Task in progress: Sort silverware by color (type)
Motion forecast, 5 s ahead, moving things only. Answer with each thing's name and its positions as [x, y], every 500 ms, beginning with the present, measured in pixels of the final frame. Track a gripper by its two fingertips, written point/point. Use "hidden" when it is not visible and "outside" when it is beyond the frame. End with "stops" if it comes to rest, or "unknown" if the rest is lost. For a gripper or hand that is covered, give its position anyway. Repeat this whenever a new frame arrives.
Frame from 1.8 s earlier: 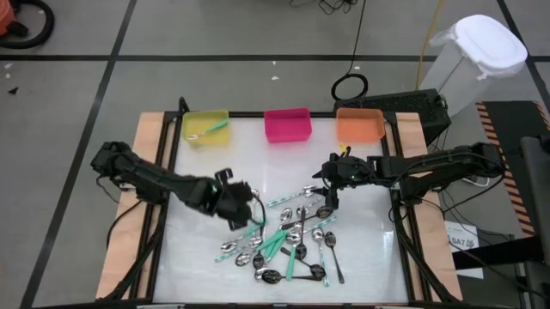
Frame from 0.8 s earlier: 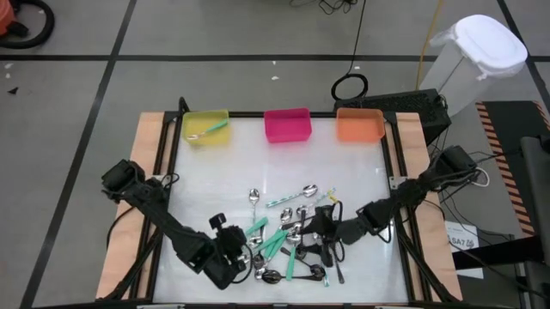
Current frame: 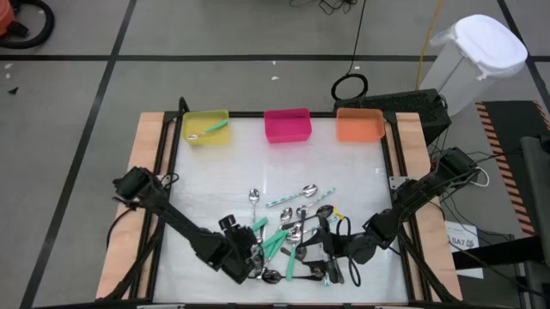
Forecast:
robot's left gripper: [247, 232]/[252, 244] [241, 228]/[245, 240] [240, 238]/[245, 250] [258, 239]/[263, 252] [258, 230]/[265, 243] [255, 218]/[262, 229] [256, 215]/[264, 225] [247, 221]/[255, 230] [252, 226]/[258, 237] [248, 225]/[254, 236] [245, 217]/[254, 232]
robot's right gripper: [302, 263]/[300, 246] [306, 253]/[302, 238] [300, 250]/[300, 234] [311, 218]/[310, 201] [314, 217]/[315, 199] [339, 236]/[336, 220] [350, 231]/[347, 215] [347, 225]/[346, 210] [349, 223]/[348, 208] [350, 225]/[347, 209] [353, 231]/[351, 215]

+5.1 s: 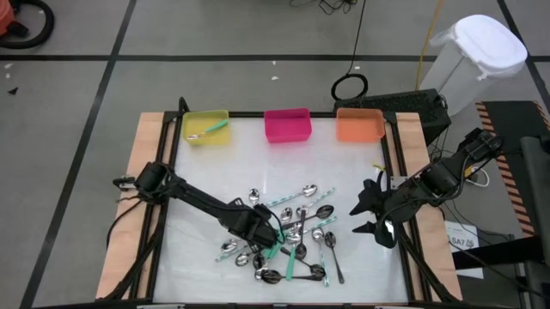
spoon with mint green handle: [244, 234] [244, 234] [244, 234] [244, 234] [244, 234] [246, 235] [248, 235] [252, 234] [260, 227] [272, 217] [284, 206]
robot's left gripper: [245, 218]/[254, 232] [242, 220]/[249, 232] [239, 226]/[246, 238] [241, 228]/[246, 239] [245, 234]/[247, 239] [247, 233]/[249, 238] [248, 235]/[249, 237] [252, 233]/[252, 235] [260, 227]/[261, 229] [271, 224]/[272, 226] [282, 205]/[283, 207]
robot's right gripper: [353, 231]/[351, 215] [353, 231]/[351, 215] [353, 231]/[351, 215] [353, 231]/[351, 215] [353, 230]/[351, 215] [353, 230]/[351, 215] [352, 231]/[349, 215] [351, 232]/[348, 217] [354, 230]/[350, 214] [356, 225]/[353, 210] [354, 215]/[353, 203]

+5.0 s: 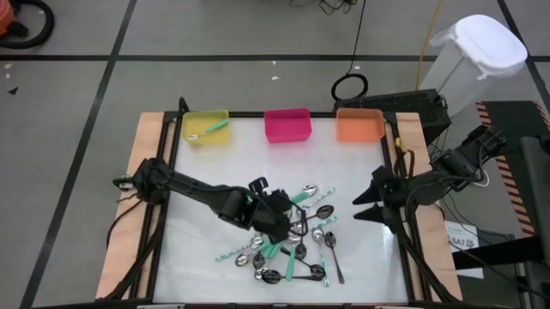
spoon with mint green handle: [284, 206] [280, 202] [280, 198] [284, 196] [286, 195] [280, 191] hidden [248, 116] [241, 114] [224, 116] [211, 119]
robot's left gripper: [282, 205]/[283, 207] [276, 198]/[277, 201] [275, 202]/[276, 205] [283, 196]/[284, 198] [284, 195]/[284, 197] [279, 189]/[279, 192] [264, 166]/[264, 169] [253, 128]/[253, 130] [240, 114]/[240, 116] [223, 117]/[224, 119] [209, 124]/[210, 126]
robot's right gripper: [354, 215]/[353, 203] [350, 202]/[347, 190] [347, 197]/[344, 179] [333, 204]/[331, 184] [328, 199]/[327, 181] [330, 199]/[330, 181] [338, 194]/[337, 176] [338, 193]/[337, 176] [332, 187]/[334, 172] [326, 188]/[329, 174] [323, 183]/[328, 170]

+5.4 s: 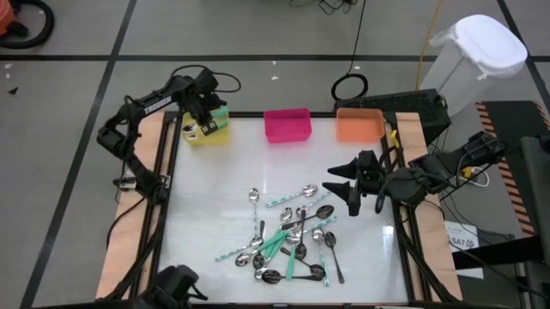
robot's left gripper: [205, 122]/[206, 124] [204, 123]/[205, 124] [206, 129]/[207, 131] [208, 129]/[210, 131] [208, 130]/[210, 132] [200, 129]/[206, 136] [205, 115]/[211, 122] [221, 112]/[227, 119] [238, 134]/[245, 142] [247, 163]/[254, 170] [250, 188]/[257, 197]
robot's right gripper: [323, 183]/[328, 170] [323, 178]/[329, 167] [323, 178]/[329, 167] [323, 178]/[329, 167] [323, 176]/[329, 165] [323, 176]/[329, 166] [323, 177]/[329, 166] [327, 185]/[333, 175] [335, 197]/[341, 186] [344, 203]/[349, 190] [352, 211]/[354, 196]

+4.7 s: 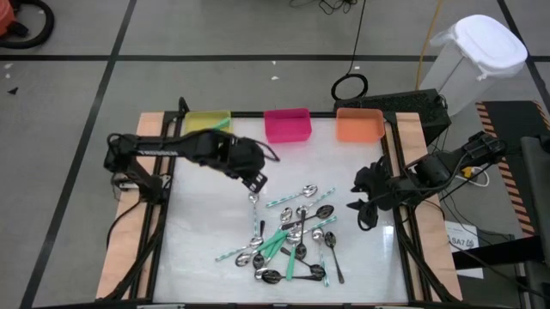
spoon with mint green handle: [261, 247] [261, 247] [261, 247] [261, 247] [261, 247] [261, 247] [261, 247] [261, 249] [265, 250] [273, 243] [285, 237]
robot's left gripper: [247, 172]/[255, 178] [256, 196]/[263, 204] [277, 214]/[282, 224] [277, 223]/[285, 232] [275, 235]/[283, 242] [269, 237]/[277, 244] [267, 237]/[274, 244] [265, 238]/[272, 245] [266, 244]/[269, 247] [273, 236]/[275, 238] [296, 224]/[299, 227]
robot's right gripper: [348, 205]/[352, 191] [354, 214]/[355, 199] [361, 227]/[362, 213] [358, 233]/[361, 220] [355, 237]/[358, 224] [357, 240]/[359, 226] [357, 240]/[359, 226] [357, 240]/[359, 226] [357, 240]/[359, 226] [356, 240]/[359, 226] [349, 248]/[350, 235]

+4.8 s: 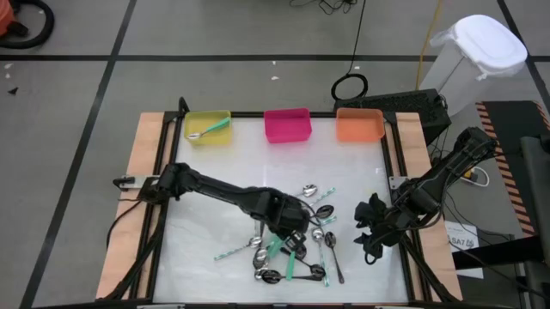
spoon with mint green handle: [278, 239] [296, 233] [313, 250] [318, 258] [317, 262] [319, 265] [320, 266] [319, 267] [322, 262] [331, 246] [333, 217]
robot's left gripper: [285, 228]/[288, 231] [305, 226]/[307, 230] [324, 243]/[325, 247] [329, 249]/[330, 252] [329, 254]/[330, 257] [330, 257]/[331, 260] [333, 257]/[333, 260] [331, 260]/[332, 263] [335, 249]/[338, 257] [337, 211]/[341, 226] [327, 182]/[333, 198]
robot's right gripper: [354, 242]/[357, 228] [342, 247]/[341, 233] [343, 236]/[338, 217] [341, 245]/[334, 227] [337, 248]/[333, 241] [336, 249]/[335, 247] [339, 258]/[332, 246] [338, 257]/[336, 252] [340, 255]/[338, 251] [355, 237]/[354, 233] [350, 207]/[350, 205]

